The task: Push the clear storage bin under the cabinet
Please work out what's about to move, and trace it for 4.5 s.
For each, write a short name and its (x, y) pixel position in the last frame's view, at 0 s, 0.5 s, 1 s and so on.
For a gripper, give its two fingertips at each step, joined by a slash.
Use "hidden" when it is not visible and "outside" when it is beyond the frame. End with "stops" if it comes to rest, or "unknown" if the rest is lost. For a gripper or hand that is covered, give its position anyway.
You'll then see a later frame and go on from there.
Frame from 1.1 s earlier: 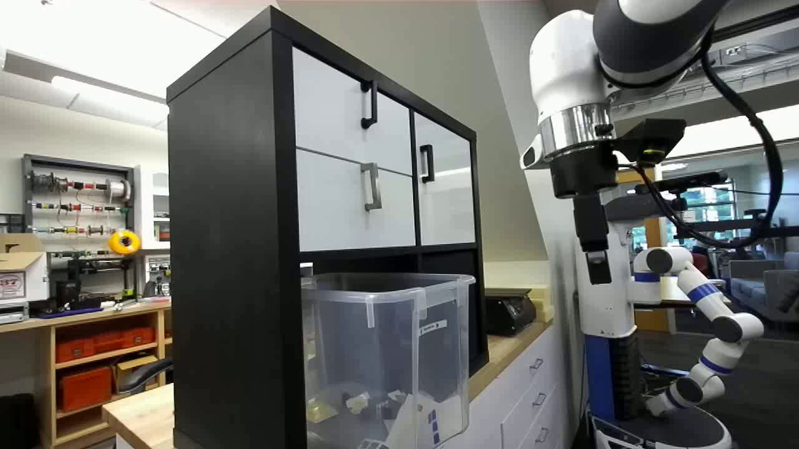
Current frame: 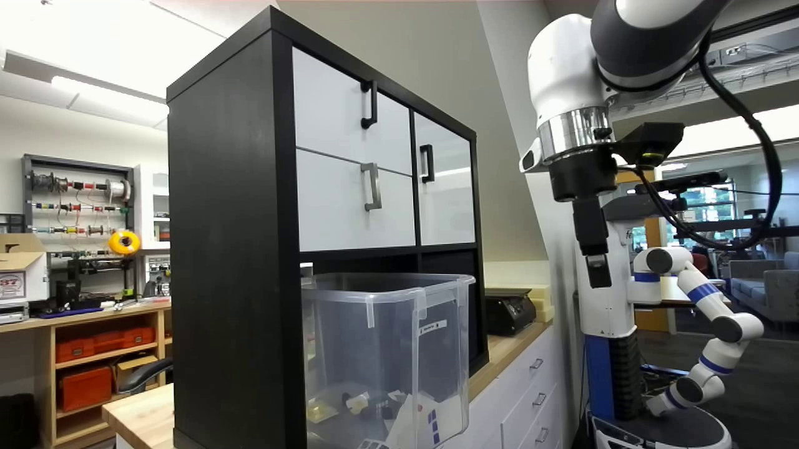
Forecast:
clear plastic storage bin: (370, 364) (370, 364) (370, 364) (370, 364) (370, 364) (370, 364) (366, 364) (351, 361) (338, 357) (332, 356)
gripper: (599, 279)/(600, 287) (568, 301)/(563, 313) (522, 311)/(508, 323) (498, 316)/(478, 327) (487, 326)/(464, 336) (466, 338)/(449, 345) (431, 345)/(428, 347) (411, 343)/(409, 344) (397, 335)/(394, 337) (391, 333)/(386, 336)

